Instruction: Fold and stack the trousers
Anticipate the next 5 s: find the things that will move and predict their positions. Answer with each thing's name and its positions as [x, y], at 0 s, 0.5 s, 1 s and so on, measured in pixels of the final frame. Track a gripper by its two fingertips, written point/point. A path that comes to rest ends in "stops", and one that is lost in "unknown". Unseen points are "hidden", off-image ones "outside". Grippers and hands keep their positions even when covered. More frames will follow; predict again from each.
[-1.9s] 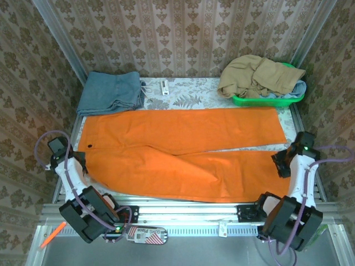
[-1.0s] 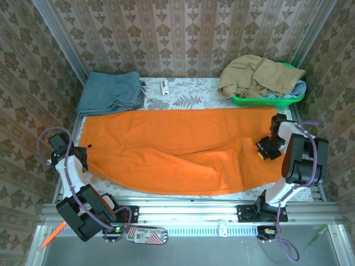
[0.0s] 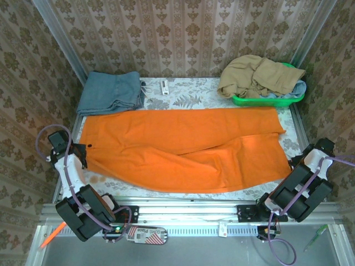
orange trousers: [185, 149] [185, 149] [185, 148] [184, 143] [183, 146] [184, 146] [182, 142] [177, 140] [176, 137] [179, 136] [180, 136]
robot's left gripper: [81, 155]/[81, 155] [82, 153]/[82, 153] [82, 153]/[82, 153] [72, 138]/[72, 138] [62, 145]/[62, 145] [67, 158]/[67, 158] [62, 148]/[62, 148] [64, 132]/[64, 132] [68, 126]/[68, 126] [71, 122]/[72, 120] [71, 115]/[79, 105]
robot's right gripper: [291, 168]/[293, 177] [292, 172]/[294, 181] [293, 172]/[293, 173] [298, 148]/[298, 148] [304, 124]/[304, 124] [302, 130]/[302, 130] [294, 124]/[294, 125] [291, 115]/[291, 115] [287, 108]/[287, 108] [285, 108]/[286, 111] [283, 99]/[286, 105]

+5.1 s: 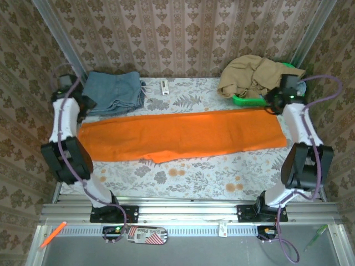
orange trousers: [180, 136] [181, 136] [186, 136] [191, 136] [194, 136] [196, 135] [196, 135] [194, 136] [179, 146] [174, 149] [172, 148]
robot's left gripper: [82, 117]/[91, 107] [123, 140]/[133, 133] [130, 136]/[140, 130] [117, 136]/[129, 129] [111, 166]/[124, 158] [107, 165]/[118, 155] [121, 137]/[134, 129] [137, 146]/[149, 138] [112, 153]/[121, 142] [135, 137]/[150, 131] [146, 149]/[160, 143]
robot's right gripper: [269, 98]/[272, 103] [204, 134]/[207, 135] [216, 135]/[219, 136] [217, 135]/[222, 137] [188, 152]/[197, 151] [195, 149]/[203, 150] [198, 131]/[206, 132] [201, 135]/[209, 137] [186, 150]/[193, 152] [215, 133]/[223, 136] [213, 151]/[221, 153]

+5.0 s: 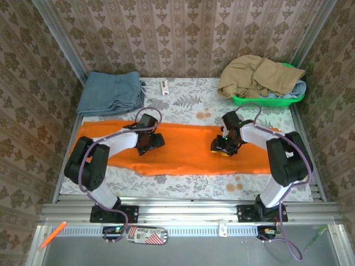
orange trousers: [172, 148] [159, 147] [159, 147] [154, 144] [152, 142] [150, 141] [149, 142] [148, 141] [139, 141] [137, 141] [135, 141]
robot's left gripper: [146, 149]/[160, 143] [131, 147]/[143, 139] [163, 143]/[177, 140] [156, 142]/[168, 137] [148, 139]/[159, 134] [146, 140]/[158, 135] [146, 142]/[159, 138] [152, 145]/[166, 143] [131, 133]/[145, 127] [120, 141]/[134, 133] [116, 143]/[130, 134]
robot's right gripper: [213, 151]/[221, 153] [196, 152]/[204, 154] [251, 137]/[260, 144] [253, 142]/[265, 152] [243, 149]/[253, 155] [237, 148]/[240, 150] [235, 139]/[236, 139] [230, 128]/[231, 128] [199, 129]/[200, 129] [173, 129]/[173, 129] [153, 127]/[154, 127]

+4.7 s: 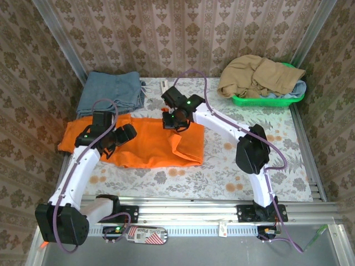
orange trousers: [136, 141] [134, 141] [133, 140] [132, 140] [132, 140] [131, 140] [139, 139] [174, 137] [181, 139] [164, 138] [161, 139]
robot's left gripper: [118, 141]/[132, 133] [115, 143]/[129, 134] [115, 144]/[129, 134] [133, 145]/[148, 139] [139, 148]/[153, 143] [140, 150]/[154, 145] [141, 149]/[154, 143] [129, 139]/[144, 132] [124, 143]/[138, 135] [107, 137]/[121, 127] [101, 139]/[113, 127]
robot's right gripper: [167, 127]/[168, 127] [148, 131]/[149, 131] [137, 137]/[146, 138] [172, 128]/[181, 130] [186, 138]/[195, 141] [188, 143]/[194, 145] [188, 144]/[189, 144] [232, 135]/[233, 135] [230, 132]/[232, 133] [185, 122]/[186, 123] [142, 124]/[143, 124]

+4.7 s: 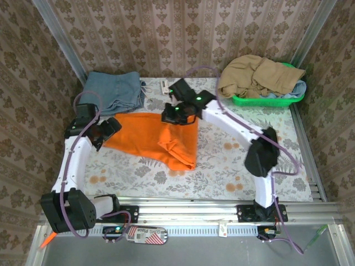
orange trousers: [158, 138] [164, 140] [170, 141] [176, 143] [178, 144] [178, 145] [178, 145] [175, 144] [173, 144] stops
robot's left gripper: [104, 138]/[117, 127] [98, 140]/[111, 128] [117, 138]/[131, 129] [122, 137]/[136, 130] [124, 139]/[138, 132] [122, 147]/[136, 140] [123, 144]/[137, 137] [123, 143]/[137, 135] [122, 142]/[136, 135] [126, 143]/[140, 136] [163, 143]/[178, 142]
robot's right gripper: [163, 121]/[164, 121] [137, 125]/[138, 125] [180, 125]/[181, 126] [234, 146]/[238, 148] [238, 146]/[248, 150] [194, 134]/[210, 134] [201, 133]/[201, 133] [194, 124]/[195, 124] [169, 129]/[170, 129] [161, 131]/[172, 130] [217, 159]/[217, 159]

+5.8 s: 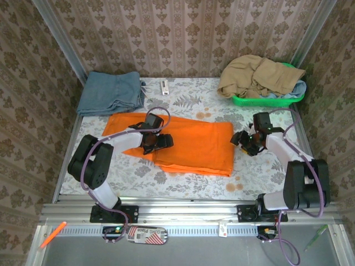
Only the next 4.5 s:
orange trousers: [170, 144] [170, 144] [179, 143] [192, 142] [183, 141] [168, 141] [162, 140] [162, 139] [155, 138] [153, 138]
robot's left gripper: [156, 147]/[170, 144] [151, 146]/[165, 142] [139, 143]/[153, 137] [123, 138]/[136, 130] [119, 143]/[133, 136] [109, 143]/[122, 133] [115, 152]/[127, 143] [121, 149]/[133, 142] [114, 155]/[127, 146] [98, 148]/[110, 135]
robot's right gripper: [232, 142]/[241, 149] [225, 150]/[233, 156] [225, 150]/[225, 151] [248, 137]/[249, 137] [205, 122]/[205, 122] [155, 125]/[156, 126] [155, 129]/[156, 129] [150, 113]/[151, 113] [128, 128]/[138, 130] [120, 113]/[129, 117]

